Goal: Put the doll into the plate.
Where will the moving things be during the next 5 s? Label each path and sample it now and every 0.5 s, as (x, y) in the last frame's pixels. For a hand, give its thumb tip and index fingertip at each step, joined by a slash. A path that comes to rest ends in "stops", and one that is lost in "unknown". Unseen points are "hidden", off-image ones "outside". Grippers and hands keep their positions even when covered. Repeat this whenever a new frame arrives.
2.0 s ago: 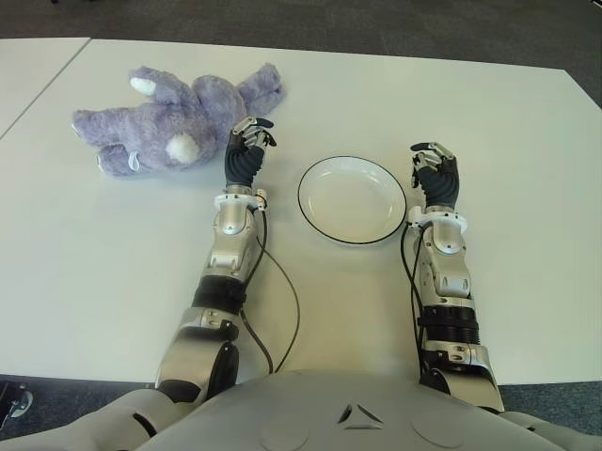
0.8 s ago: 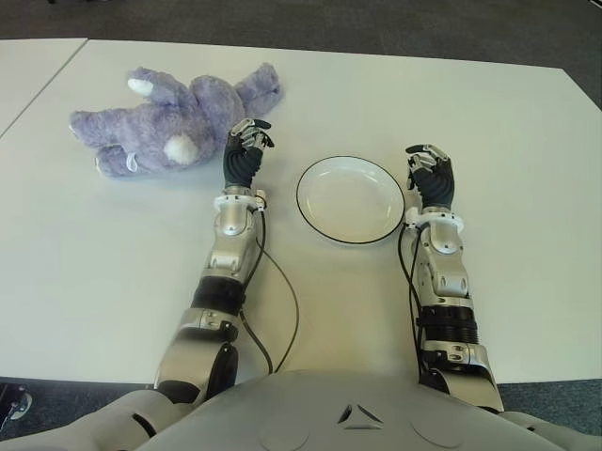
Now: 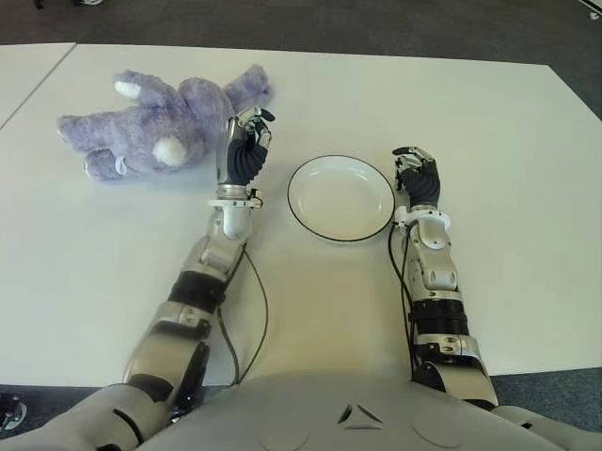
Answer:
left robot hand: (266, 130)/(275, 118) (259, 124)/(253, 99) (251, 112)/(234, 78) (244, 101)/(214, 57) (247, 107)/(210, 54) (252, 121)/(208, 55) (224, 119)/(175, 62) (202, 118)/(148, 68) (198, 122)/(147, 76) (190, 120)/(141, 80) (185, 113)/(132, 75)
right robot hand: (399, 188)/(392, 152) (399, 186)/(392, 150) (396, 183)/(391, 147) (394, 179)/(390, 145) (394, 179)/(390, 145) (392, 179)/(388, 145) (391, 179)/(386, 144) (390, 178)/(385, 144) stops

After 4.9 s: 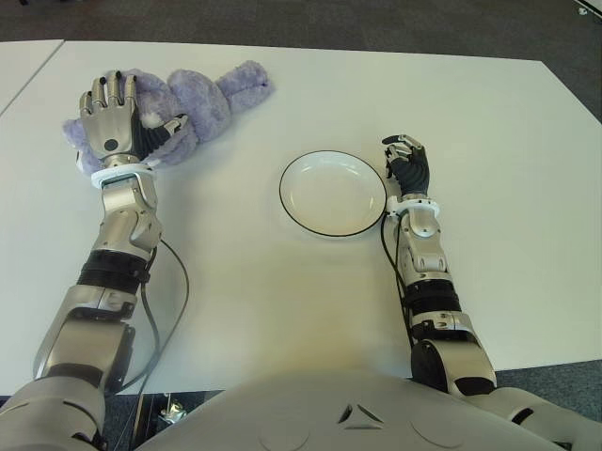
purple plush rabbit doll: (164, 117) (165, 112) (174, 107) (185, 107) (193, 113) (193, 116) (194, 118) (201, 120) (221, 126) (251, 100) (273, 87)
left robot hand: (186, 116)/(134, 76) (178, 105)/(127, 69) (185, 104)/(148, 69) (195, 106)/(165, 76) (207, 107)/(172, 86) (212, 105)/(174, 90) (216, 108)/(177, 91) (214, 97)/(180, 90) (222, 94)/(191, 90) (245, 65)/(216, 62) (258, 51)/(229, 47)

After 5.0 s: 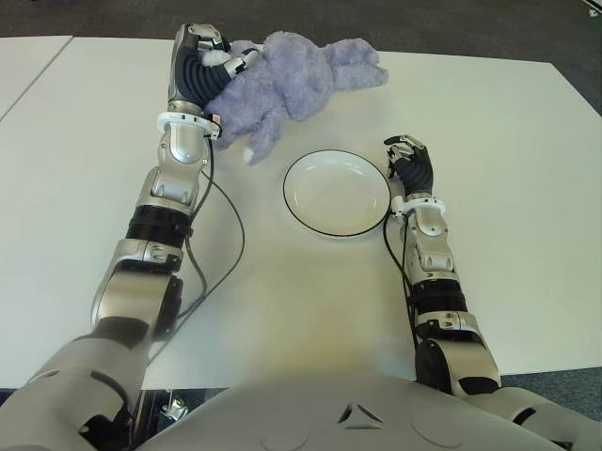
purple plush rabbit doll: (273, 87) (286, 78) (299, 68) (320, 68) (340, 78) (355, 100) (352, 124) (349, 132) (354, 135) (355, 137) (355, 141)
left robot hand: (258, 51)/(229, 47) (265, 39)/(237, 37) (272, 27)/(246, 27) (292, 25)/(266, 25) (314, 34)/(288, 33) (338, 67)/(311, 56) (359, 120)/(329, 86) (363, 144)/(336, 100) (365, 151)/(342, 117) (362, 161)/(342, 132) (355, 176)/(342, 140)

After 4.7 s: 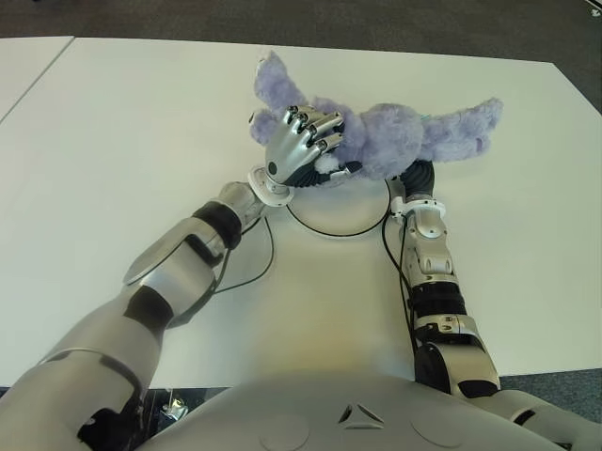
purple plush rabbit doll: (356, 138) (355, 143) (355, 148) (355, 153) (356, 163) (352, 157) (346, 133) (343, 123) (343, 129) stops
left robot hand: (361, 165)/(341, 137) (351, 183)/(342, 142) (340, 201)/(343, 146) (335, 206)/(356, 141) (331, 204)/(359, 157) (314, 181)/(339, 135) (286, 125)/(300, 50) (237, 60)/(251, 8) (182, 17)/(211, 2) (176, 0)/(205, 0) (212, 14)/(223, 0)

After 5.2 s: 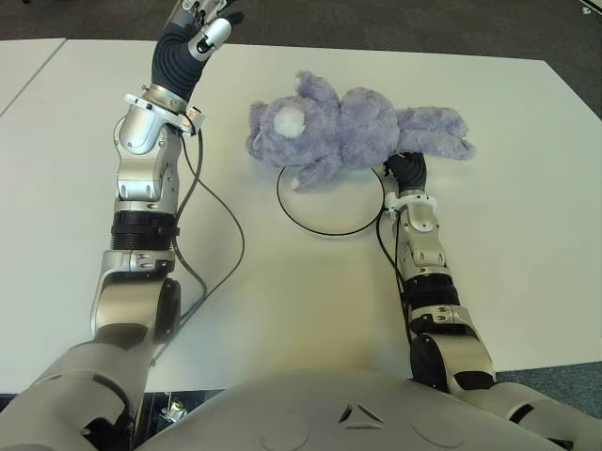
purple plush rabbit doll: (343, 131) (343, 131) (344, 132) (345, 133) (345, 137) (343, 146) (339, 155) (337, 159) stops
left robot hand: (229, 23)/(230, 0) (259, 62)/(262, 0) (275, 110)/(286, 48) (290, 158)/(309, 95) (301, 191)/(326, 128) (300, 210)/(333, 146) (295, 235)/(336, 170) (289, 247)/(336, 174) (286, 217)/(319, 133) (277, 178)/(289, 84) (266, 169)/(274, 60)

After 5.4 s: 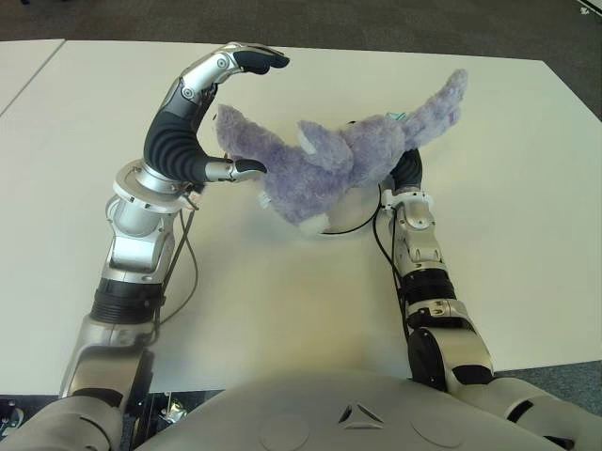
purple plush rabbit doll: (333, 157) (333, 157) (333, 157) (333, 158) (334, 161) (334, 161) (335, 161) (339, 163) (343, 166) (346, 168) (349, 170)
left robot hand: (267, 170)/(277, 63) (267, 169)/(277, 60) (237, 117)/(239, 29) (162, 3)/(141, 1) (159, 20)/(146, 8) (179, 41)/(159, 29) (211, 85)/(204, 74) (223, 113)/(224, 101) (228, 128)/(234, 113) (231, 128)/(235, 115) (234, 125)/(234, 115)
right robot hand: (383, 171)/(377, 135) (382, 169)/(376, 133) (383, 168)/(377, 133) (382, 168)/(376, 133) (383, 169)/(377, 133) (384, 169)/(378, 134) (385, 171)/(379, 135) (390, 174)/(384, 138) (395, 179)/(389, 143) (399, 183)/(393, 147) (401, 186)/(396, 150)

